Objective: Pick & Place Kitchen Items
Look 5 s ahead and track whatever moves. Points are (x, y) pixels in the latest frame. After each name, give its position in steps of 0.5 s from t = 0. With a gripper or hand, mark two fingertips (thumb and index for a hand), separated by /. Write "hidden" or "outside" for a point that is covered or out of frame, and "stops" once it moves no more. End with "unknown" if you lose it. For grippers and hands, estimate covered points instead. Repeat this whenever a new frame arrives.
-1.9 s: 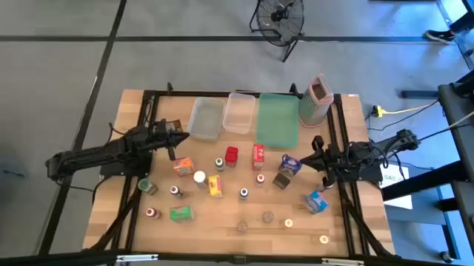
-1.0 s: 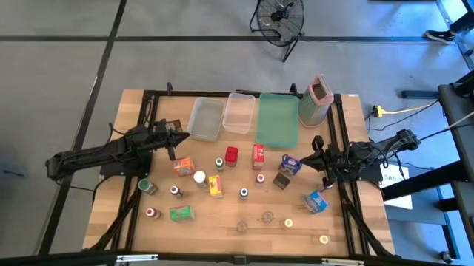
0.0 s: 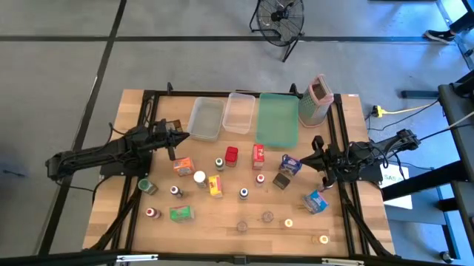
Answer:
robot's left gripper: (190, 135)/(190, 135) (190, 135)/(190, 135) (190, 135)/(190, 135) (190, 135)/(190, 135) (190, 135)/(190, 135) (190, 132)/(190, 132) (185, 127)/(185, 127) (173, 121)/(169, 127) (171, 110)/(166, 120) (190, 107)/(186, 118) (198, 118)/(194, 130)
robot's right gripper: (300, 161)/(300, 161) (300, 161)/(300, 161) (301, 161)/(301, 161) (305, 159)/(304, 158) (307, 149)/(307, 149) (335, 135)/(335, 135) (336, 129)/(335, 128) (316, 131)/(316, 130) (311, 130)/(309, 122) (319, 141)/(314, 131) (316, 152)/(312, 143)

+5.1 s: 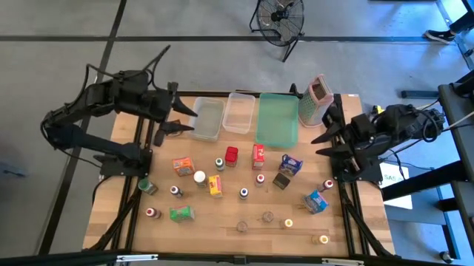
robot's left gripper: (197, 116)/(195, 129) (201, 116)/(199, 128) (213, 129)/(211, 140) (217, 144)/(215, 153) (215, 151)/(216, 160) (214, 146)/(220, 153) (214, 148)/(223, 156) (215, 158)/(224, 165) (217, 160)/(225, 167) stops
robot's right gripper: (315, 153)/(311, 144) (314, 154)/(310, 145) (309, 157)/(305, 148) (306, 159)/(302, 150) (305, 155)/(302, 147) (310, 163)/(306, 154) (311, 166)/(306, 157) stops

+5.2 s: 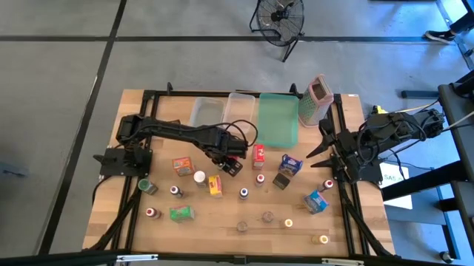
small bottle with white cap: (219, 164) (219, 164) (219, 164) (219, 164) (219, 164) (219, 164) (219, 164) (219, 164) (221, 158) (221, 142) (222, 127)
robot's left gripper: (219, 158)/(228, 166) (216, 156)/(224, 164) (216, 156)/(224, 164) (216, 157)/(224, 165) (218, 158)/(226, 167) (218, 160)/(225, 167) (218, 160)/(223, 165) (218, 161)/(221, 165) (215, 158)/(219, 162) (219, 137)/(223, 141) (212, 101)/(215, 105)

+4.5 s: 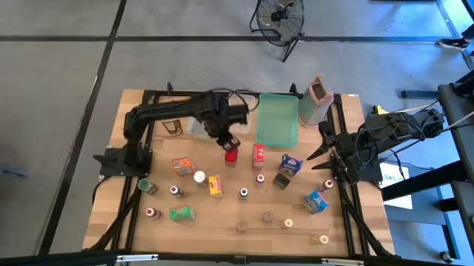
small bottle with white cap: (221, 142) (222, 127) (223, 113) (224, 98) (227, 100) (229, 102) (230, 103) hidden hidden hidden hidden
hand on the left: outside outside outside outside (204, 261)/(198, 252) (210, 258)/(205, 248) stops
robot's left gripper: (219, 137)/(223, 141) (212, 101)/(215, 105) (214, 88)/(217, 92) (225, 91)/(227, 95) (228, 94)/(230, 99) (229, 97)/(230, 101) stops
robot's right gripper: (311, 169)/(307, 161) (306, 159)/(303, 150) (294, 144)/(294, 136) (283, 144)/(285, 136) stops

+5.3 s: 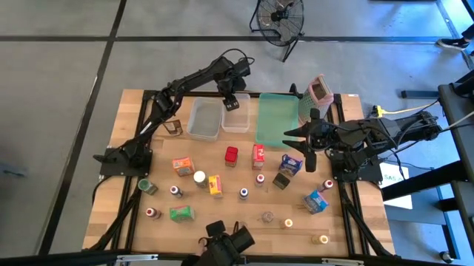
robot's left gripper: (226, 98)/(229, 105) (229, 96)/(232, 103) (226, 88)/(229, 96) (218, 81)/(221, 90) (208, 88)/(212, 98) (211, 101)/(216, 112) (207, 126)/(213, 138) (206, 130)/(212, 142) (204, 139)/(209, 152) (202, 142)/(207, 154) (202, 143)/(208, 155)
robot's right gripper: (282, 142)/(284, 134) (283, 141)/(285, 133) (284, 138)/(285, 131) (292, 132)/(295, 123) (308, 154)/(312, 142) (306, 162)/(310, 150) (302, 163)/(307, 152) (298, 164)/(302, 153) (296, 164)/(300, 152) (295, 166)/(298, 154) (294, 167)/(297, 155)

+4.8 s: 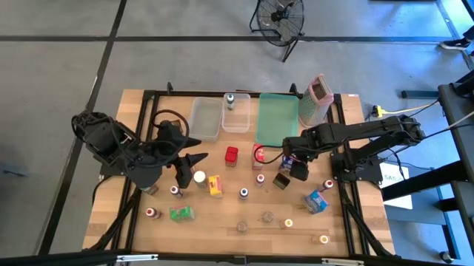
dark blue carton: (290, 166) (290, 166) (290, 166) (290, 166) (292, 162) (291, 156) (280, 139) (278, 113) (272, 105) (270, 101) (270, 100)
robot's left gripper: (202, 143)/(207, 154) (202, 143)/(208, 155) (201, 145)/(207, 157) (201, 142)/(207, 155) (201, 139)/(207, 152) (201, 139)/(206, 152) (198, 139)/(204, 152) (195, 145)/(199, 158) (193, 148)/(197, 161) stops
robot's right gripper: (294, 167)/(298, 155) (293, 169)/(296, 157) (292, 170)/(295, 158) (299, 168)/(301, 160) (304, 166)/(305, 160) (303, 161)/(304, 155) (291, 137)/(292, 131) (287, 111)/(288, 105) (278, 105)/(279, 100) (278, 102)/(280, 97) (277, 100)/(278, 95)

